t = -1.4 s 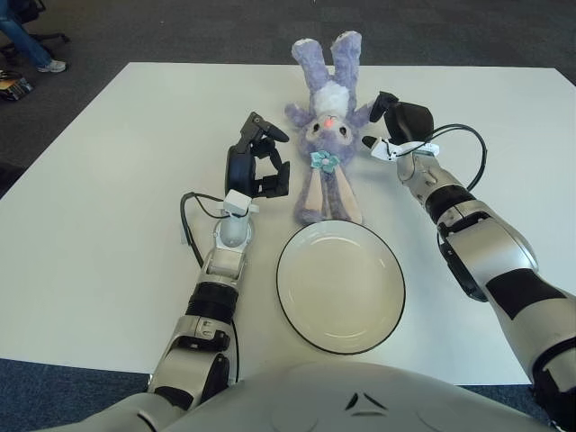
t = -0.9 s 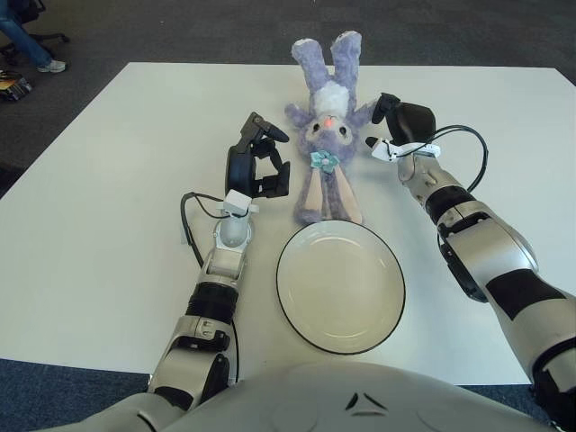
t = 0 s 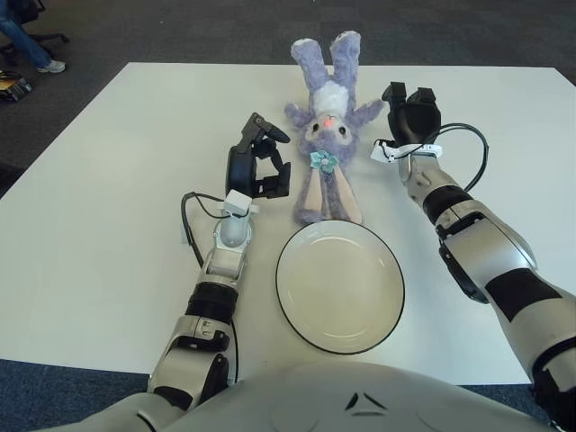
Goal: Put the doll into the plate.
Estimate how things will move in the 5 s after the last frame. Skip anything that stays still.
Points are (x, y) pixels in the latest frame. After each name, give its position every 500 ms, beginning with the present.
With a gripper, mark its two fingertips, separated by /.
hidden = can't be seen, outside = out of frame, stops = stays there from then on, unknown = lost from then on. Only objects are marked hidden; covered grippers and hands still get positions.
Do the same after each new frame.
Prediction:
right gripper: (376, 143)/(385, 99) (373, 139)/(379, 94) (369, 136)/(374, 89) (365, 132)/(368, 84) (362, 134)/(357, 97) (359, 135)/(356, 111) (359, 140)/(358, 123) (360, 142)/(361, 127) (360, 144)/(364, 131) (371, 143)/(379, 131) (377, 142)/(386, 128)

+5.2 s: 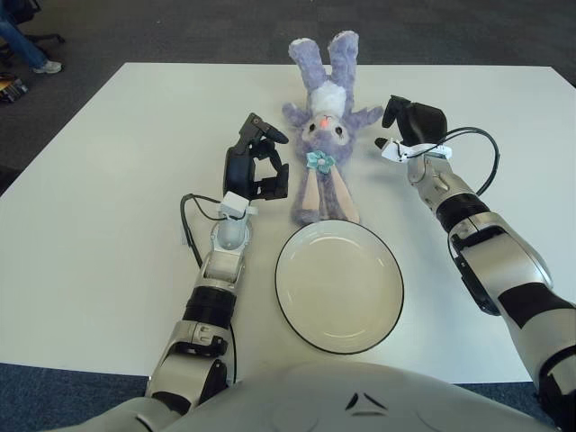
right gripper: (376, 141)/(385, 126) (365, 146)/(373, 129) (354, 153)/(361, 127) (344, 160)/(348, 117) (336, 166)/(338, 112) (331, 175)/(330, 112) (337, 188)/(328, 122) (352, 199)/(333, 131) (362, 207)/(343, 140) (368, 206)/(353, 140) (368, 213)/(357, 153)

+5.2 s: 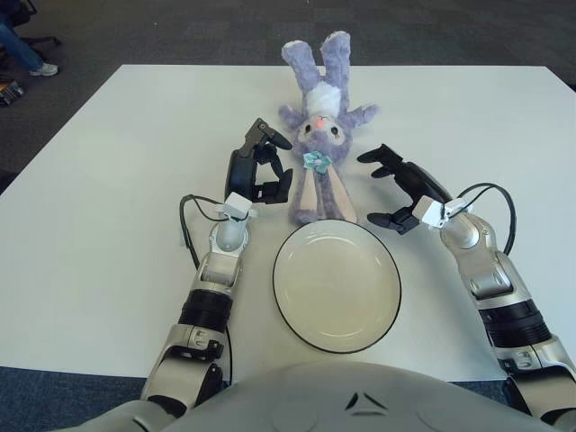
right gripper: (368, 217)/(358, 159) (377, 185)/(358, 162) (386, 156)/(359, 163) (394, 140)/(360, 157) (393, 137)/(357, 155) (386, 133)/(351, 156) (380, 132)/(346, 158) (373, 133)/(341, 161) (368, 134)/(337, 163) (365, 136)/(337, 165) (362, 138)/(337, 166)

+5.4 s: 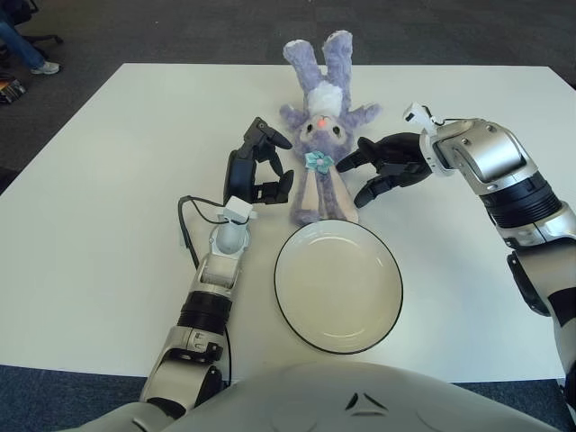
right gripper: (360, 139)/(337, 167) (379, 139)/(354, 164) (392, 139)/(366, 163) (392, 140)/(366, 165) (390, 144)/(364, 170) (387, 147)/(362, 174) (381, 149)/(355, 179) (370, 146)/(347, 180) (363, 142)/(342, 177) (357, 139)/(337, 173) (345, 142)/(335, 172)

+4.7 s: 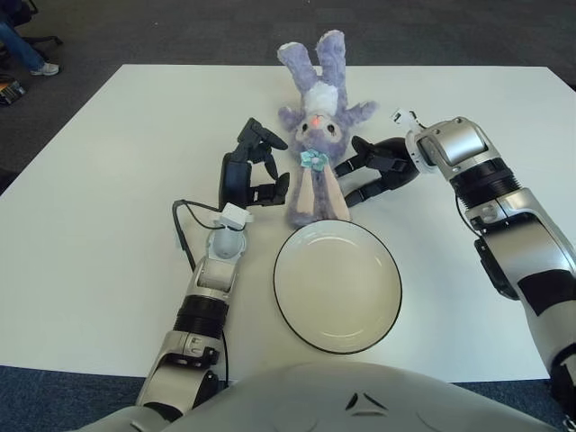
purple plush rabbit doll: (320, 126) (320, 126) (319, 125) (319, 124) (318, 124) (316, 125) (317, 125) (322, 124) (330, 126) (334, 129) (335, 130)
right gripper: (354, 139)/(335, 172) (340, 145)/(335, 172) (325, 151)/(334, 172) (317, 156)/(335, 171) (317, 163)/(335, 169) (318, 170)/(334, 166) (322, 172)/(337, 164) (334, 169)/(347, 163) (360, 170)/(368, 168) (380, 164)/(380, 169) (391, 156)/(387, 167)

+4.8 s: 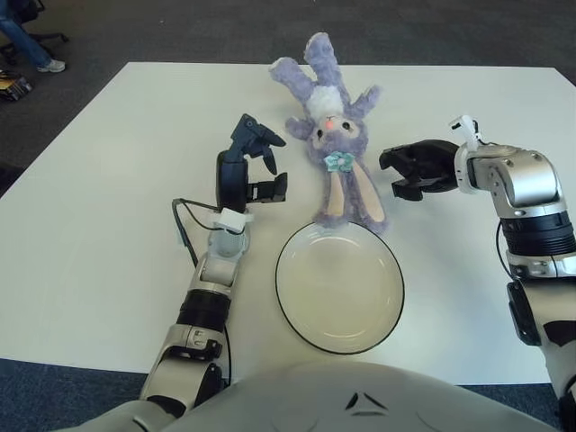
left gripper: (285, 173)/(284, 144) (286, 173)/(285, 145) (286, 174)/(286, 146) (282, 174)/(282, 146) (272, 172)/(270, 145) (268, 168)/(269, 137) (273, 164)/(286, 117) (279, 159)/(303, 97) (296, 166)/(326, 101) (316, 175)/(352, 111) (324, 176)/(362, 113)
right gripper: (385, 157)/(382, 167) (399, 154)/(396, 165) (408, 155)/(405, 166) (398, 163)/(396, 174) (393, 166)/(390, 176) (388, 168)/(385, 177) (385, 169)/(381, 178) (381, 171)/(377, 178) (379, 171)/(374, 178) stops

